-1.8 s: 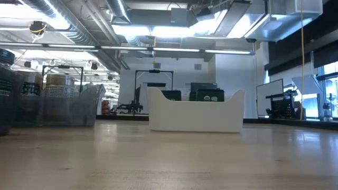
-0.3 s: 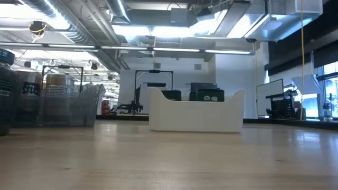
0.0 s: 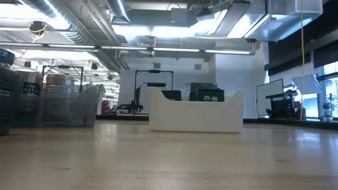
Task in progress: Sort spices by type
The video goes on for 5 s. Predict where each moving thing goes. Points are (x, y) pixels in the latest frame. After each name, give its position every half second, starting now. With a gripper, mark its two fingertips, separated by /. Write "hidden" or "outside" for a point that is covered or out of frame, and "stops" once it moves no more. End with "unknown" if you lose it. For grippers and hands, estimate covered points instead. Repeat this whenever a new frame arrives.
dark green spice tin: hidden hidden hidden (327, 22) (259, 28) (206, 48) (194, 75) (182, 103) (180, 108) stops
robot's left gripper: outside outside outside outside outside (73, 28)/(63, 19) (92, 50)/(77, 32) (97, 52)/(85, 35) (100, 49)/(89, 31) (115, 28)/outside (135, 26)/outside
robot's right gripper: outside outside outside outside (259, 36)/(249, 39) (181, 46)/(180, 48) (181, 89)/(181, 88) (180, 95)/(179, 94) (189, 49)/(186, 55) (261, 17)/(243, 35) outside/(317, 54)

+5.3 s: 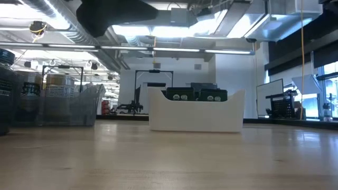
gold-lidded spice jar: hidden hidden hidden hidden hidden hidden hidden hidden (308, 86) (288, 91) (273, 96)
robot's left gripper: (157, 12)/outside outside outside outside outside outside outside outside (142, 11)/outside (136, 28)/outside (142, 31)/(135, 1)
robot's right gripper: outside outside outside outside outside outside outside outside outside/(313, 79) (308, 73)/(285, 80) (287, 66)/(263, 78)

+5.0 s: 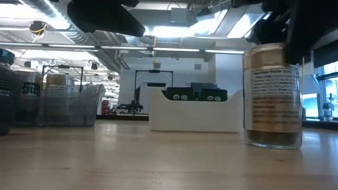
gold-lidded spice jar: (273, 96) (271, 96) (270, 96) (269, 97) (269, 97) (268, 97) (245, 67) (138, 18) (93, 41) (83, 74) (81, 93)
robot's left gripper: (142, 31)/(135, 1) (144, 12)/outside (197, 29)/outside (244, 57)/(275, 34) (255, 67)/(288, 47) (262, 75)/(294, 59) (248, 62)/(272, 49) outside (93, 30)/(103, 23) (80, 62)/(91, 58) (82, 81)/(93, 78)
robot's right gripper: (287, 66)/(263, 78) (309, 28)/(279, 48) outside/(311, 54) outside/(325, 102) outside/(323, 110) (332, 112)/(312, 103) (326, 108)/(308, 101) (317, 105)/(304, 100) (302, 104)/(295, 99) (292, 100)/(289, 95) (286, 99)/(285, 95)

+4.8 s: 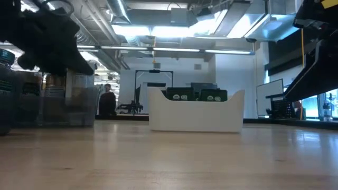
robot's left gripper: (81, 77)/(92, 74) (84, 82)/(94, 79) (83, 83)/(94, 80) (89, 57)/(99, 46) (116, 9)/outside outside outside outside outside outside (110, 35)/outside
robot's right gripper: (287, 100)/(286, 96) (285, 98)/(285, 95) (292, 103)/(289, 100) (294, 97)/(290, 97) outside outside outside outside outside outside (301, 44)/(280, 58)

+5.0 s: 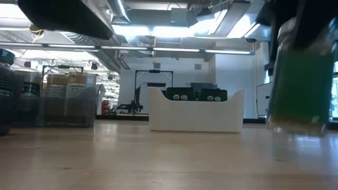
green-labeled glass spice jar: (302, 78) (298, 97) (298, 97) (298, 97) (298, 97) (298, 96) (298, 93) hidden hidden hidden hidden
robot's left gripper: (110, 35)/outside (110, 39)/outside (122, 44)/(126, 7) (174, 31)/outside (239, 30)/outside (282, 70)/(334, 38) (299, 73)/(325, 61) outside outside outside outside
robot's right gripper: (301, 44)/(280, 58) (284, 55)/(257, 72) outside/(306, 15) outside outside outside outside/(336, 103) outside/(333, 100) outside/(328, 94) outside/(325, 91) outside/(325, 90)

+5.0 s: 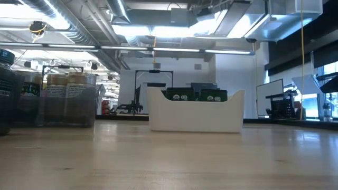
dark green spice tin: hidden hidden hidden hidden hidden hidden hidden hidden hidden (333, 25) (256, 37)
robot's left gripper: outside outside outside outside outside outside (152, 14)/outside (153, 13)/outside (155, 15)/outside outside outside
robot's right gripper: outside/(325, 90) outside/(326, 92) outside/(328, 93) outside outside outside outside outside outside outside (245, 44)/(239, 44)

